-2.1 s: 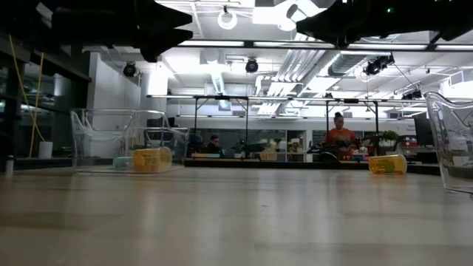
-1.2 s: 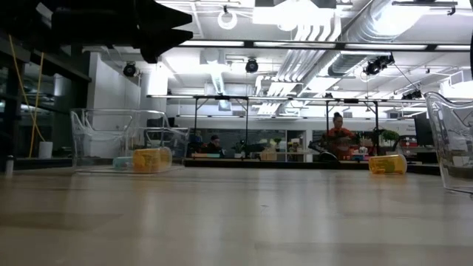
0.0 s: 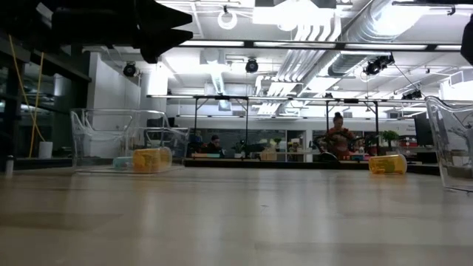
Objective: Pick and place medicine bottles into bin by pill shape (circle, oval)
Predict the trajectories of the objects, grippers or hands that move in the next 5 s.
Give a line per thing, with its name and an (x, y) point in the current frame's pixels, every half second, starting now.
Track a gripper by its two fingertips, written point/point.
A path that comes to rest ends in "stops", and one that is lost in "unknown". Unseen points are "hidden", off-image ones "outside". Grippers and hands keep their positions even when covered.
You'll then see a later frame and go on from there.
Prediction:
robot's right gripper: outside outside (304, 25)/(303, 33) (283, 50)/(283, 57) (283, 44)/(283, 50) (302, 84)/(311, 86) (351, 125)/(364, 124) (383, 137)/(398, 134) (391, 151)/(407, 148) (375, 155)/(389, 154) (349, 148)/(360, 148)

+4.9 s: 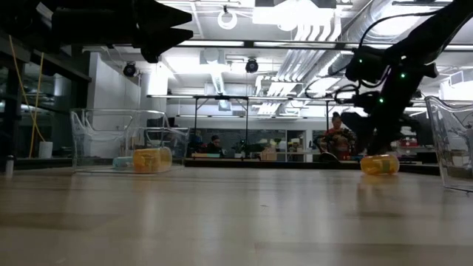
amber pill bottle with white cap: (380, 165) (382, 165) (381, 165) (381, 165) (381, 165) (381, 165) (378, 164) (363, 151) (297, 99) (253, 53) (240, 26)
robot's left gripper: (193, 32)/(194, 19) (193, 32)/(194, 19) (193, 32)/(194, 18) (193, 34)/(195, 21) (193, 35)/(195, 23) (193, 36)/(195, 23) (193, 36)/(195, 23) (193, 36)/(195, 23) (194, 42)/(195, 30) (203, 58)/(208, 57) (218, 54)/(227, 62)
robot's right gripper: (358, 152)/(370, 152) (346, 125)/(356, 125) (371, 99)/(370, 98) (394, 134)/(384, 128) (390, 159)/(369, 151) (393, 171)/(373, 163) (387, 171)/(375, 165) (376, 163)/(367, 159) (285, 94)/(287, 97) (239, 44)/(240, 53) (236, 30)/(235, 42)

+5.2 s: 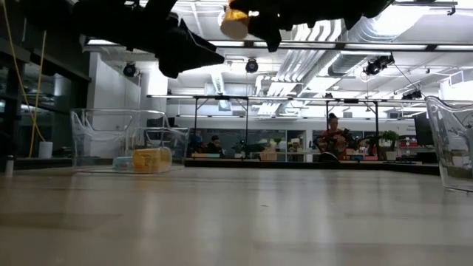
amber pill bottle with white cap: (237, 18) hidden hidden hidden hidden hidden hidden hidden (180, 65) (132, 114) (123, 142)
robot's left gripper: (216, 47)/(227, 59) (229, 15)/(240, 5) outside outside outside outside outside (227, 9)/outside (169, 61)/(176, 59) (119, 114)/(123, 114) (118, 135)/(119, 137)
robot's right gripper: (231, 8)/(231, 24) outside outside outside outside outside outside outside outside outside/(253, 0) (246, 1)/(246, 18)

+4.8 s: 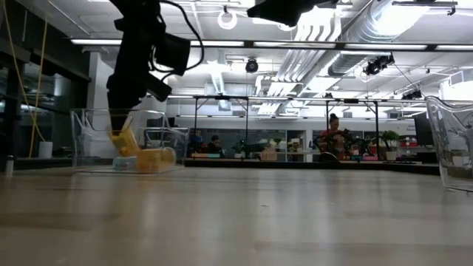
amber pill bottle with white cap: (123, 140) (123, 145) (130, 154) stops
robot's left gripper: (118, 131)/(121, 132) (118, 135)/(119, 137) (121, 127)/(120, 130) (182, 53)/(189, 46) (175, 19)/(173, 2) (172, 14)/outside (175, 8)/outside (84, 49)/(59, 17) outside outside outside
robot's right gripper: outside/(249, 13) outside/(246, 16) outside/(246, 16) outside/(246, 17) (248, 4)/(250, 23) outside/(249, 17) outside/(249, 17) outside/(249, 18) (249, 2)/(249, 19) (250, 7)/(255, 22) outside/(258, 14)

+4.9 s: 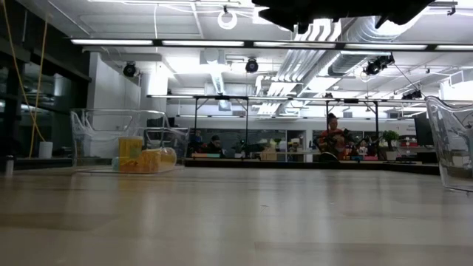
robot's right gripper: (252, 0)/(258, 14) outside/(258, 14) outside/(258, 16) outside/(258, 16) outside/(258, 16) outside/(258, 16) outside/(258, 16) outside/(258, 16) outside/(258, 16) outside/(258, 16) (252, 8)/(258, 25)

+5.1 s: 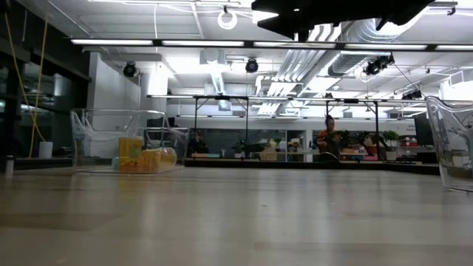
amber pill bottle: hidden hidden hidden hidden hidden hidden hidden hidden hidden (95, 2) (118, 3)
robot's left gripper: outside outside (120, 31)/outside (143, 98)/outside (133, 84)/outside (90, 202)/outside (95, 249)/outside outside outside (86, 108)/outside (164, 4)/outside

